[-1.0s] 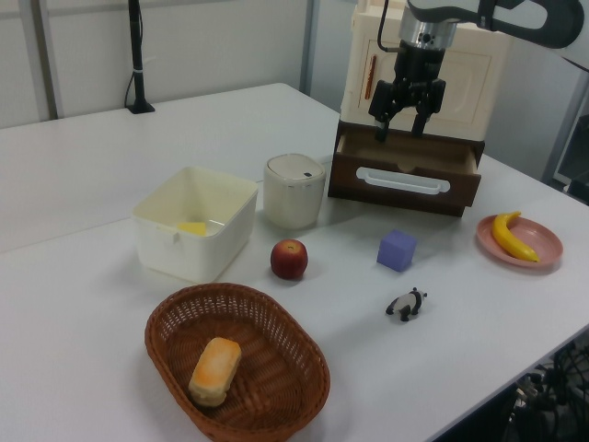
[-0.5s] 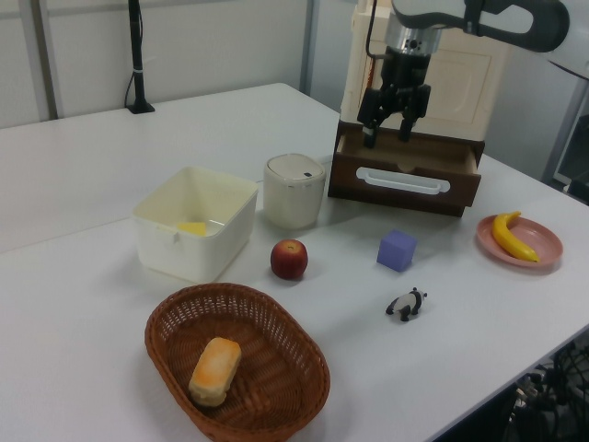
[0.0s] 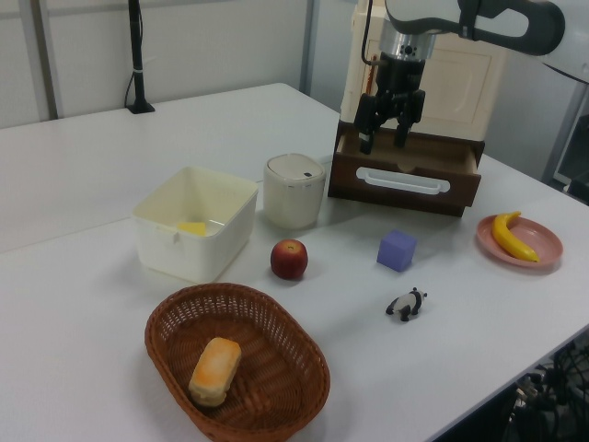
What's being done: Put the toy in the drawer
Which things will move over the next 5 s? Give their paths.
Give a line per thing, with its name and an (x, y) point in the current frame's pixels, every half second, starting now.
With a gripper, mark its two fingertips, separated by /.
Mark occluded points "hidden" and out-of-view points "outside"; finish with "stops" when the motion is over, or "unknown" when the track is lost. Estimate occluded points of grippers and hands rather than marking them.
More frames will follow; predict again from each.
gripper: (397, 146)/(366, 153) (429, 152)/(396, 158) (433, 182)/(436, 200) (397, 213)/(421, 236) (395, 246)/(424, 268) (395, 253)/(424, 276) (397, 264)/(426, 288) (401, 270)/(428, 294) (400, 282)/(426, 306) (406, 291)/(422, 305) (409, 294)/(421, 305)

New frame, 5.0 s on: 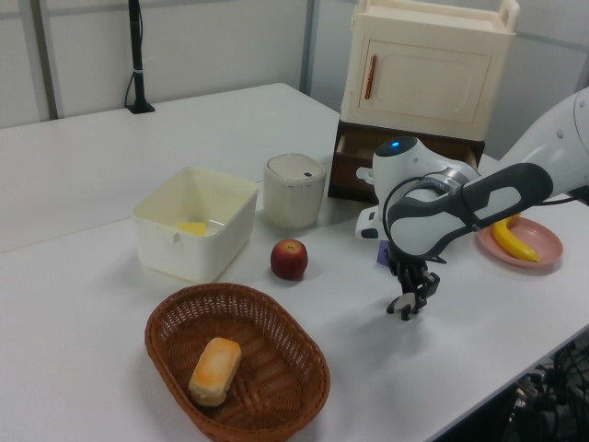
panda toy: (407, 303) (398, 291) (363, 240) (353, 186) (373, 152) (408, 136) (410, 150) (402, 164) stops
gripper: (409, 294)/(421, 305) (404, 283)/(413, 294) (373, 234)/(374, 247) (362, 183)/(355, 192) (382, 151)/(371, 155) (418, 138)/(405, 140) (418, 148)/(406, 150) (422, 150)/(404, 153) (423, 145)/(399, 149) (404, 126)/(371, 129) (379, 147)/(341, 149)

